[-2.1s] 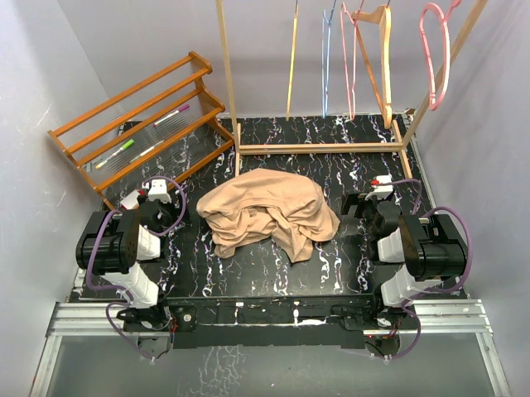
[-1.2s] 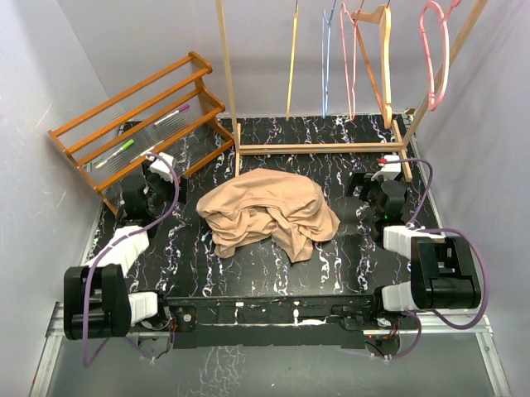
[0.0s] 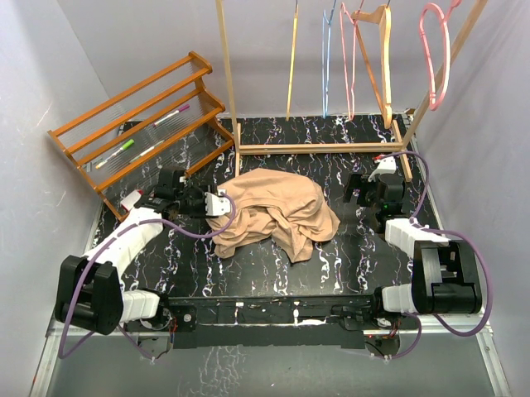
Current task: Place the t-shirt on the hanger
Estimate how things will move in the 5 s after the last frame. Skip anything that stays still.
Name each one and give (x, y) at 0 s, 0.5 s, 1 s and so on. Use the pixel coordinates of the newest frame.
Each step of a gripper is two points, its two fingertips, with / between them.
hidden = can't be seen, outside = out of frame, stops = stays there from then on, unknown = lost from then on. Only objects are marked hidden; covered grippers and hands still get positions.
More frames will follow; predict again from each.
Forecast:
robot's left gripper: (216, 196)/(217, 208) (220, 182)/(220, 184) (221, 175)/(222, 176) (226, 178)/(227, 178) (229, 179)/(230, 179) (229, 187)/(230, 188) (207, 204)/(216, 212) (197, 183)/(218, 202) (209, 186)/(224, 209) (225, 197)/(234, 221) (231, 189)/(239, 210)
robot's right gripper: (346, 187)/(373, 189) (325, 186)/(352, 180) (288, 195)/(311, 178) (259, 205)/(279, 184) (251, 203)/(271, 184) (267, 189)/(274, 184) (270, 177)/(272, 175) (274, 186)/(275, 184) stops

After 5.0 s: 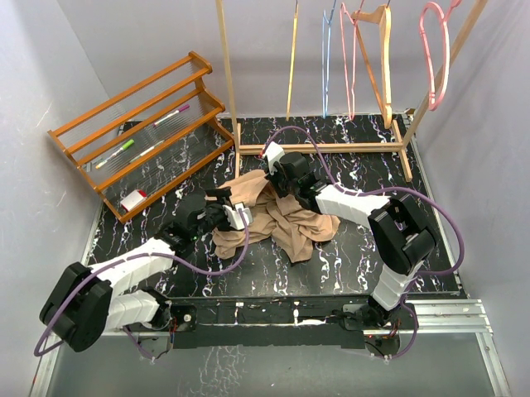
tan t-shirt: (270, 213) (270, 213) (270, 213) (268, 210) (268, 209) (267, 207) (268, 206) (268, 205) (264, 205) stops
robot's left gripper: (231, 189)/(239, 210) (234, 192)/(239, 208) (233, 194)/(234, 195) (237, 161)/(238, 162) (229, 177)/(230, 179) (232, 165)/(233, 167) (236, 177)/(236, 179) (236, 166)/(237, 167) (242, 162)/(243, 164) (247, 155)/(247, 156) (246, 151)/(246, 152)
robot's right gripper: (273, 183)/(274, 182) (273, 183)/(274, 182) (274, 183)/(276, 181) (275, 183)/(276, 181) (281, 169)/(283, 167) (282, 159)/(284, 157) (286, 171)/(287, 169) (290, 170)/(299, 163) (284, 171)/(303, 156) (275, 196)/(293, 180) (277, 201)/(286, 194)

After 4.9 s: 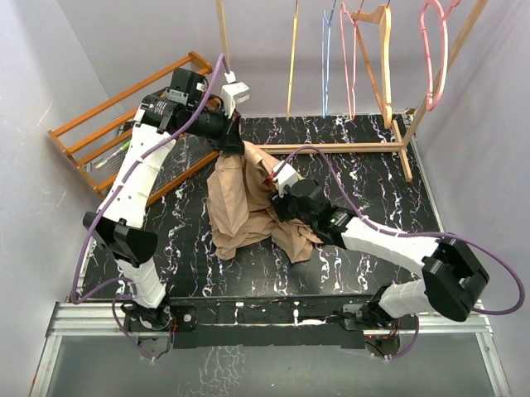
tan t-shirt: (263, 202) (264, 209) (267, 219) (267, 219) (268, 219) (268, 219) (269, 219) (269, 218) (270, 219) (269, 216) (266, 211)
robot's left gripper: (246, 151)/(247, 152) (233, 178)/(233, 179) (215, 202)/(224, 216) (210, 191)/(220, 217) (227, 205)/(229, 231) (227, 215)/(228, 230) (226, 220)/(226, 222) (224, 215)/(225, 237) (228, 221)/(229, 223) (236, 190)/(236, 192) (220, 174)/(220, 176)
robot's right gripper: (274, 203)/(285, 193) (291, 186)/(293, 184) (285, 192)/(287, 190) (284, 201)/(286, 199) (284, 201)/(286, 199) (285, 200)/(286, 199) (286, 198)/(288, 196) (288, 195)/(289, 194) (288, 195)/(290, 193) (289, 194)/(290, 193) (293, 181)/(295, 180)

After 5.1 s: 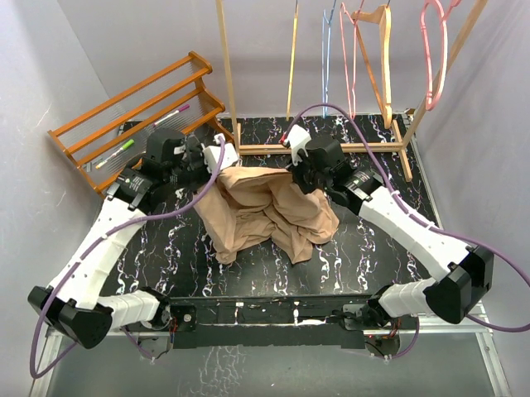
tan t-shirt: (266, 210) (271, 205) (279, 197) (273, 203) (269, 209) (269, 211) stops
robot's left gripper: (217, 171)/(218, 173) (234, 132)/(235, 134) (233, 139)/(234, 141) (231, 144)/(232, 146) (236, 153)/(237, 155) (238, 165)/(239, 166) (237, 165)/(238, 166) (238, 167)/(239, 168) (239, 167)/(240, 168) stops
robot's right gripper: (295, 178)/(297, 176) (308, 176)/(310, 174) (336, 149)/(339, 148) (318, 172)/(342, 160) (306, 100)/(335, 91) (273, 74)/(300, 68) (289, 63)/(300, 62) (298, 63)/(314, 62) (289, 56)/(312, 55) (274, 58)/(296, 57) (291, 65)/(311, 65)

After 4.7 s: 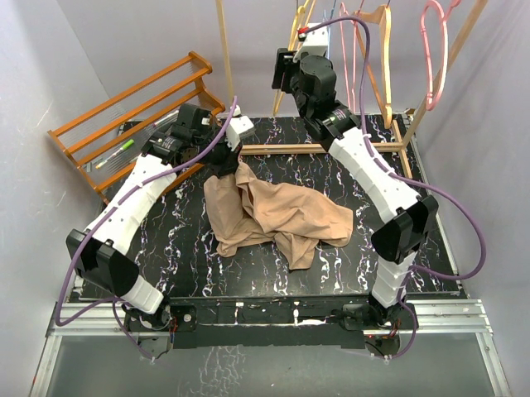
yellow hanger: (291, 52) (293, 55) (296, 52) (294, 51) (292, 49) (290, 49) (297, 49) (307, 75) (314, 120) (311, 156) (309, 172)
robot's left gripper: (240, 169)/(241, 171) (241, 170)/(242, 171) (243, 171)/(244, 172) (244, 174)/(245, 175) (245, 175)/(246, 176) (245, 176)/(245, 177) (245, 176)/(246, 177) (243, 167)/(244, 168) (234, 140)/(236, 141) (226, 138)/(227, 138) (227, 143)/(228, 144)
robot's right gripper: (278, 65)/(299, 65) (298, 60)/(314, 60) (298, 59)/(316, 58) (304, 49)/(324, 45) (297, 57)/(305, 54) (299, 55)/(301, 54) (305, 48)/(308, 48) (321, 83)/(324, 82) (327, 131)/(329, 130) (325, 162)/(327, 160) (322, 176)/(324, 175)

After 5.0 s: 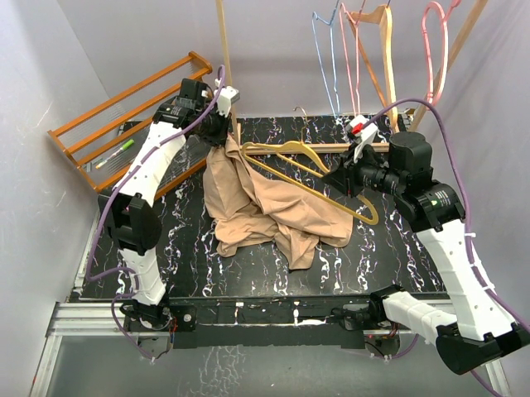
tan t-shirt: (267, 207) (267, 207) (267, 208) (267, 208) (267, 208) (266, 206) (261, 203) (256, 201) (250, 200) (243, 196) (232, 182)
yellow hanger: (309, 173) (306, 180) (305, 176) (304, 177) (303, 177) (301, 178) (294, 175) (286, 171) (276, 168) (277, 162) (279, 138)
robot's left gripper: (227, 143)/(228, 144) (228, 140)/(229, 141) (227, 147)/(229, 148) (227, 151)/(228, 152) (227, 153)/(228, 153) (227, 153)/(228, 153) (226, 155)/(227, 156) (222, 148)/(223, 148) (215, 156)/(216, 157) (209, 145)/(211, 146) (207, 124)/(208, 125)
robot's right gripper: (322, 177)/(324, 175) (319, 184)/(320, 183) (318, 180)/(320, 179) (317, 178)/(319, 177) (316, 181)/(317, 180) (317, 183)/(319, 181) (305, 184)/(307, 182) (299, 176)/(300, 175) (290, 173)/(291, 171) (295, 167)/(296, 165) (297, 138)/(298, 135)

